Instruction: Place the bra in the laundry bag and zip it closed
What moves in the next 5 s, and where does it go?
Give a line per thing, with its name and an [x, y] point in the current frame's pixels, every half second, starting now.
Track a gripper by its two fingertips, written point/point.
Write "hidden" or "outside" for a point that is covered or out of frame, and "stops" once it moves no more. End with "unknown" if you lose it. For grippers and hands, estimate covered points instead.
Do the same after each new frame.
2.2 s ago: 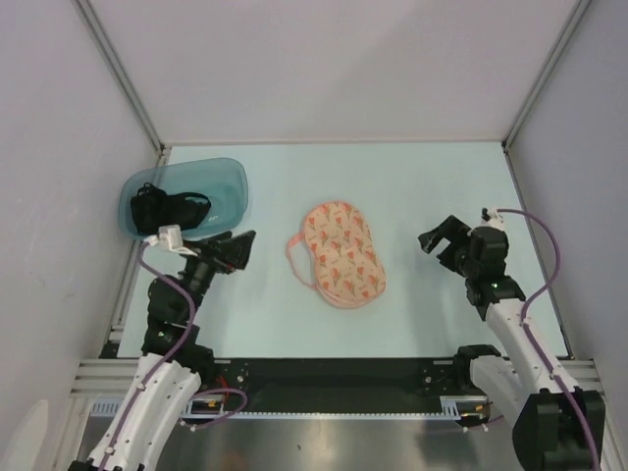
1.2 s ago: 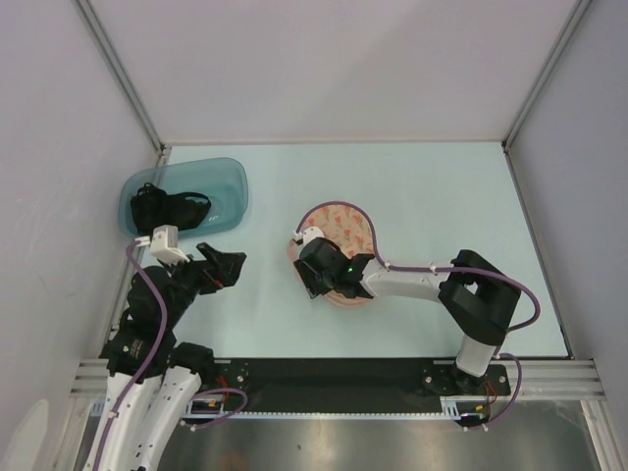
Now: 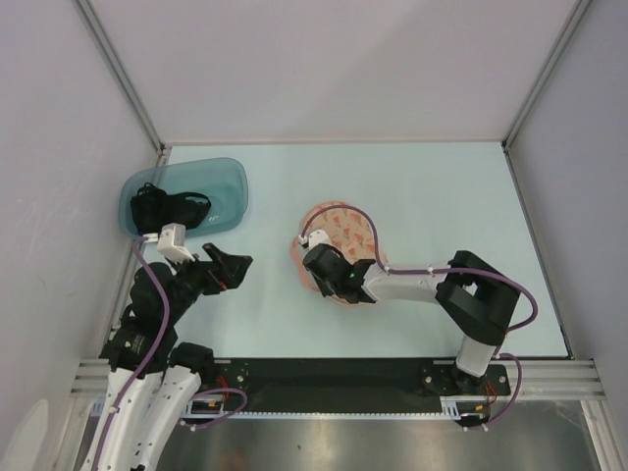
black bra: [168, 209] [168, 209] [168, 209] [168, 209] [168, 209] [169, 202] [170, 178] [219, 184] [280, 243] [276, 266] [278, 270]
pink patterned laundry bag: [341, 253] [349, 252] [365, 251] [370, 253] stops
robot's left gripper: [224, 262]/[250, 257] [229, 263]/[255, 258] [227, 261]/[254, 252] [174, 201]/[200, 181] [148, 205]/[171, 189] [160, 202]/[162, 201] [159, 136]/[159, 136] [185, 121]/[185, 121] [273, 215]/[273, 215] [275, 243]/[275, 243] [267, 248]/[267, 248]
robot's right gripper: [325, 279]/[325, 279] [361, 226]/[361, 226] [425, 258]/[448, 271] [390, 236]/[423, 241] [350, 249]/[381, 251] [353, 245]/[384, 248] [361, 242]/[392, 245] [352, 236]/[380, 229] [303, 335]/[317, 300] [294, 335]/[317, 305] [282, 351]/[300, 318]

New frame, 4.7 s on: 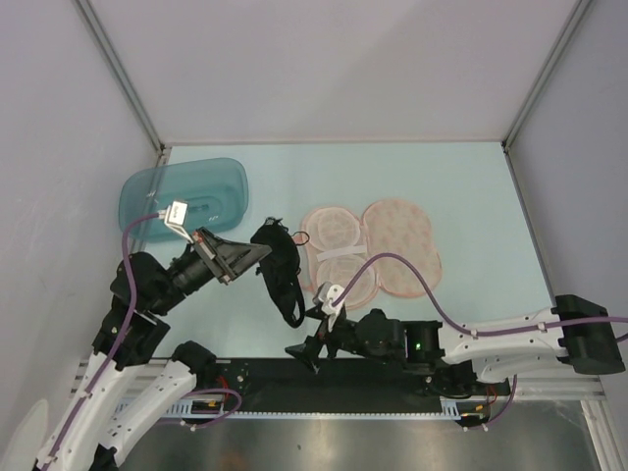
black bra: [282, 267] [275, 274] [270, 292] [297, 326] [337, 349] [356, 355] [353, 336] [360, 297] [363, 298] [375, 297] [373, 304]
robot's left gripper: [271, 246]/[271, 246] [266, 248]/[266, 248] [259, 252]/[259, 252] [231, 279]/[251, 273] [316, 299]/[323, 324] [363, 326]/[368, 358] [361, 324]/[361, 324] [351, 278]/[351, 278] [357, 276]/[358, 276] [333, 277]/[347, 301] [347, 311]/[348, 314]
robot's right gripper: [286, 348]/[304, 314] [277, 343]/[298, 312] [289, 324]/[289, 324] [340, 331]/[340, 331] [362, 352]/[362, 352] [368, 361]/[368, 361] [366, 361]/[374, 339] [373, 308]/[395, 291] [377, 274]/[377, 274] [381, 277]/[381, 277] [387, 278]/[387, 278]

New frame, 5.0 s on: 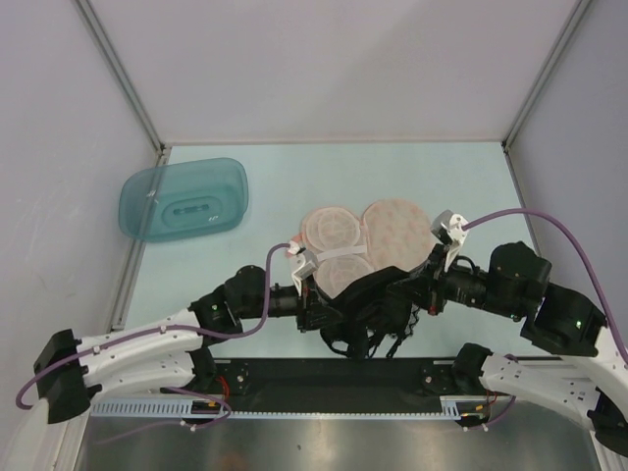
black bra: [372, 308] [380, 267] [369, 241] [358, 222] [353, 221] [351, 234] [350, 248] [344, 252] stops
robot's left gripper: [345, 311]/[347, 316] [365, 287]/[365, 287] [363, 258]/[363, 258] [344, 239]/[344, 239] [334, 230]/[334, 230] [332, 254]/[332, 254] [337, 270]/[337, 270] [329, 275]/[344, 271] [301, 244]/[324, 240] [303, 239]/[316, 236] [341, 263]/[354, 264]
robot's right gripper: [387, 282]/[387, 282] [387, 211]/[387, 211] [372, 188]/[372, 188] [362, 189]/[362, 189] [360, 179]/[360, 179] [360, 189]/[360, 189] [349, 209]/[349, 209] [331, 220]/[338, 208] [347, 215]/[366, 200] [341, 248]/[365, 241] [423, 242]/[446, 258]

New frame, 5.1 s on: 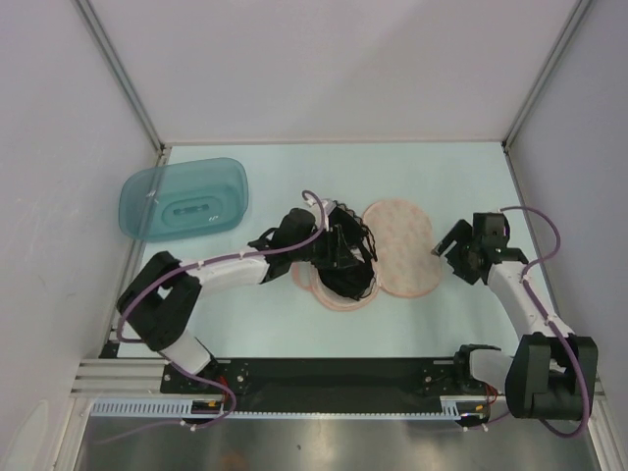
black bra: [344, 251] [344, 251] [345, 251] [343, 251] [338, 255] [333, 259] hidden hidden hidden hidden hidden
pink patterned laundry bag: [370, 253] [370, 253] [369, 251] [356, 249] [344, 253] [339, 256] stops
robot's left gripper: [345, 260]/[357, 261] [351, 254]/[361, 254] [351, 256]/[360, 256] [341, 239]/[363, 238] [304, 254]/[316, 250] [309, 269]/[318, 266] [318, 273]/[322, 271] [291, 273]/[310, 268] [301, 280]/[321, 279] [306, 286]/[327, 286] [314, 281]/[315, 281]
robot's right gripper: [433, 252]/[453, 270] [429, 274]/[440, 286] [436, 265]/[436, 265] [398, 246]/[398, 246] [360, 263]/[360, 263] [342, 266]/[342, 266] [318, 294]/[318, 294] [314, 298]/[318, 297] [331, 266]/[353, 267] [370, 259]/[388, 273] [353, 271]/[370, 282]

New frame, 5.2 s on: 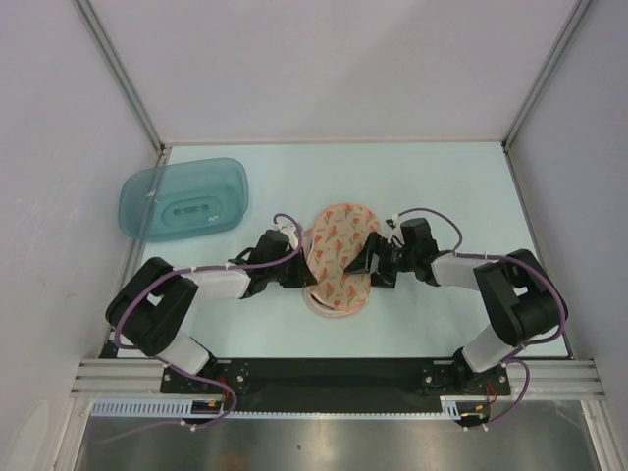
pink patterned laundry bag: [339, 259] [336, 256] [340, 248] [348, 248] [354, 249] [359, 251] [364, 251] [370, 251] stops
robot's left gripper: [314, 281]/[315, 281] [302, 276]/[311, 276] [296, 272]/[311, 276] [317, 296]/[335, 306] [324, 281]/[342, 290] [331, 276]/[331, 276] [323, 287]/[323, 287] [337, 303]/[337, 303] [362, 307]/[362, 307] [374, 312]/[374, 312] [345, 298]/[345, 298]
robot's right gripper: [346, 270]/[363, 281] [343, 269]/[344, 271] [341, 266]/[342, 267] [346, 266]/[346, 268] [345, 268]/[346, 271] [345, 269]/[346, 271] [360, 266]/[361, 268] [368, 262]/[373, 266] [377, 280]/[393, 301] [374, 285]/[378, 294] [385, 283]/[386, 284]

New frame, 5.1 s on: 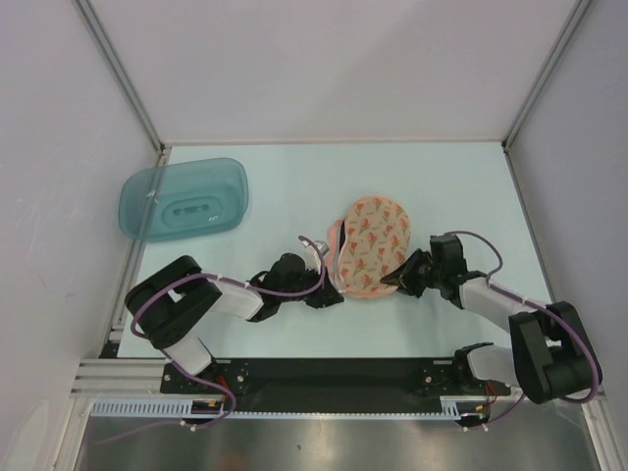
pink patterned laundry bag: [371, 247] [347, 249] [339, 253] [341, 254] [338, 254] [334, 259] [334, 270] [341, 272] [348, 267] [351, 262] [354, 262]
robot's left gripper: [343, 298]/[343, 298] [355, 308]/[355, 308] [362, 311]/[362, 311] [361, 312]/[361, 312] [330, 297]/[330, 297] [349, 309]/[349, 309] [366, 307]/[366, 307] [347, 309]/[347, 309] [321, 307]/[321, 307] [346, 309]/[346, 309] [358, 313]/[358, 313]
robot's right gripper: [383, 280]/[385, 282] [367, 259]/[383, 271] [370, 279]/[389, 297] [371, 286]/[372, 288] [377, 284]/[378, 284] [371, 263]/[387, 282] [364, 280]/[378, 298] [368, 288]/[369, 290] [377, 276]/[379, 277] [385, 262]/[410, 277] [363, 285]/[381, 300]

